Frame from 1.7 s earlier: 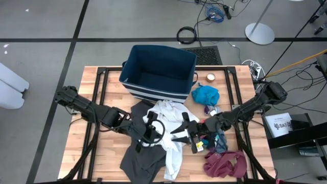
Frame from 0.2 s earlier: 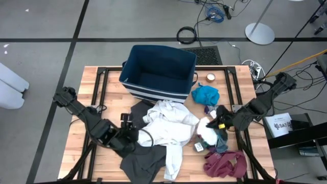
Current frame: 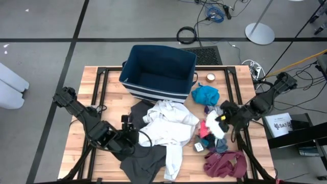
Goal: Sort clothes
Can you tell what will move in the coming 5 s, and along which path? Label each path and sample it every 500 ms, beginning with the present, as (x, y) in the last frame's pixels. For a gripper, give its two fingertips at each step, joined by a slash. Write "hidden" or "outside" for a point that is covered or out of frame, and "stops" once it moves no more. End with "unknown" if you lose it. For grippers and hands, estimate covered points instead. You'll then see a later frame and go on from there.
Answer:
white sock: (215, 125) (219, 127) (222, 129) stops
white shirt: (169, 132) (169, 132) (169, 132) (169, 132) (169, 132) (168, 132) (168, 132) (168, 132) (162, 133) (146, 126) (136, 118)
robot's left gripper: (138, 130)/(138, 137) (139, 130)/(139, 137) (141, 130)/(140, 138) (143, 132)/(142, 139) (146, 127)/(146, 134) (153, 118)/(154, 124) (160, 121)/(161, 127) (162, 128)/(162, 129) (155, 122)/(155, 123) (116, 91)/(116, 91) (125, 98)/(125, 99)
robot's right gripper: (216, 120)/(216, 120) (226, 119)/(226, 119) (221, 131)/(221, 130) (217, 128)/(219, 126) (189, 122)/(190, 119) (179, 131)/(180, 127) (180, 132)/(180, 128) (180, 132)/(180, 128) (182, 141)/(182, 136) (193, 153)/(192, 147) (180, 140)/(181, 135)

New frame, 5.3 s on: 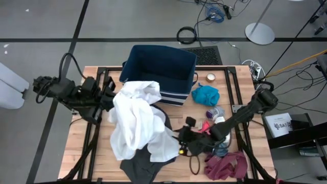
white shirt: (141, 123) (142, 120) (146, 126) (151, 133) (155, 139) (155, 139) (154, 139) (155, 139) (156, 140) (158, 144) (159, 145)
robot's left gripper: (127, 98)/(127, 98) (135, 102)/(135, 102) (172, 143)/(172, 143) (167, 150)/(163, 158) (136, 124)/(135, 132) (126, 115)/(129, 122) (127, 117)/(130, 123) (132, 118)/(132, 119) (142, 124)/(142, 125) (152, 133)/(152, 133) (158, 137)/(158, 137)
robot's right gripper: (172, 136)/(173, 132) (169, 150)/(169, 145) (188, 132)/(188, 126) (188, 132)/(188, 126) (185, 135)/(186, 130) (183, 137)/(183, 132) (183, 137)/(183, 132) (183, 137)/(183, 132) (179, 136)/(179, 130) (168, 137)/(168, 131) (162, 137)/(161, 129)

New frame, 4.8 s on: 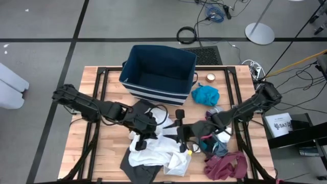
white shirt: (159, 145) (159, 145) (161, 144) (163, 143) (167, 141) (170, 141) (177, 149) (184, 157) stops
robot's left gripper: (157, 137)/(157, 137) (158, 137)/(158, 137) (159, 136)/(158, 140) (142, 118)/(142, 124) (143, 125)/(143, 131) (136, 108)/(138, 114) (148, 113)/(149, 118) (153, 120)/(153, 126) (166, 135)/(165, 140) (168, 139)/(167, 144) (164, 139)/(164, 144)
robot's right gripper: (163, 135)/(163, 129) (159, 137)/(159, 127) (160, 134)/(160, 133) (181, 114)/(181, 114) (192, 103)/(192, 103) (195, 119)/(195, 119) (242, 169)/(242, 169) (220, 152)/(220, 152) (218, 149)/(218, 149) stops

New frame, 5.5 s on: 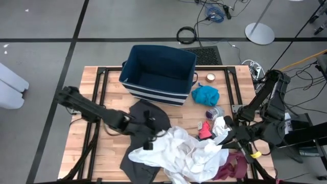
white shirt: (183, 155) (182, 153) (181, 150) (183, 151) (186, 152) (184, 145) (181, 137) (179, 97) (167, 100) (167, 139) (168, 144)
robot's left gripper: (162, 130)/(162, 130) (149, 123)/(149, 123) (156, 120)/(157, 127) (161, 124)/(160, 132) (170, 136)/(167, 143) (169, 143)/(169, 144) (159, 112)/(159, 112) (122, 57)/(122, 57) (125, 64)/(125, 64) (127, 138)/(127, 139) (142, 137)/(142, 137)
robot's right gripper: (218, 148)/(218, 148) (222, 132)/(222, 132) (222, 137)/(222, 137) (231, 146)/(231, 146) (232, 147)/(232, 147) (233, 146)/(233, 146) (226, 107)/(226, 107) (274, 78)/(274, 78) (217, 89)/(217, 89) (213, 152)/(213, 152) (195, 136)/(195, 136)

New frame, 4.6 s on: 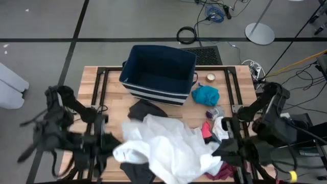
white shirt: (168, 148) (168, 144) (167, 142) (170, 141) (169, 141) (168, 141) (167, 143) (166, 144) stops
robot's left gripper: (130, 150)/(130, 150) (144, 129)/(144, 129) (150, 124)/(150, 124) (153, 129)/(153, 129) (154, 131)/(154, 131) (153, 132)/(153, 133) (160, 136)/(160, 137) (164, 143)/(164, 143) (159, 144)/(158, 147) (154, 134)/(151, 142) (151, 130)/(149, 138)
robot's right gripper: (212, 157)/(212, 157) (194, 133)/(194, 133) (191, 132)/(191, 132) (184, 125)/(184, 123) (181, 130)/(183, 122) (181, 127)/(181, 127) (185, 125)/(185, 124) (174, 147)/(174, 147) (166, 142)/(166, 141) (164, 145)/(163, 137) (159, 143)/(156, 133)

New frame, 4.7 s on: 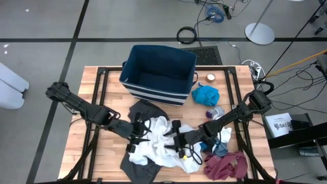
white shirt: (165, 145) (164, 144) (163, 143) (166, 141) (170, 137) (173, 130) (174, 106) (169, 72) (165, 61) (167, 66) (169, 72)
dark gray garment: (148, 143) (146, 143) (145, 143) (149, 142) (155, 140) stops
robot's left gripper: (152, 132)/(150, 140) (151, 129)/(149, 138) (151, 129)/(149, 138) (149, 127)/(148, 136) (142, 117)/(142, 125) (136, 115)/(137, 122) (139, 119)/(140, 127) (145, 125)/(146, 132) (148, 128)/(149, 135) stops
robot's right gripper: (164, 146)/(162, 135) (155, 144)/(151, 136) (159, 146)/(157, 139) (160, 142)/(160, 141) (166, 135)/(166, 134) (174, 128)/(174, 127) (179, 104)/(179, 103) (184, 60)/(185, 59) (164, 35)/(165, 34) (149, 53)/(149, 52) (170, 62)/(170, 61)

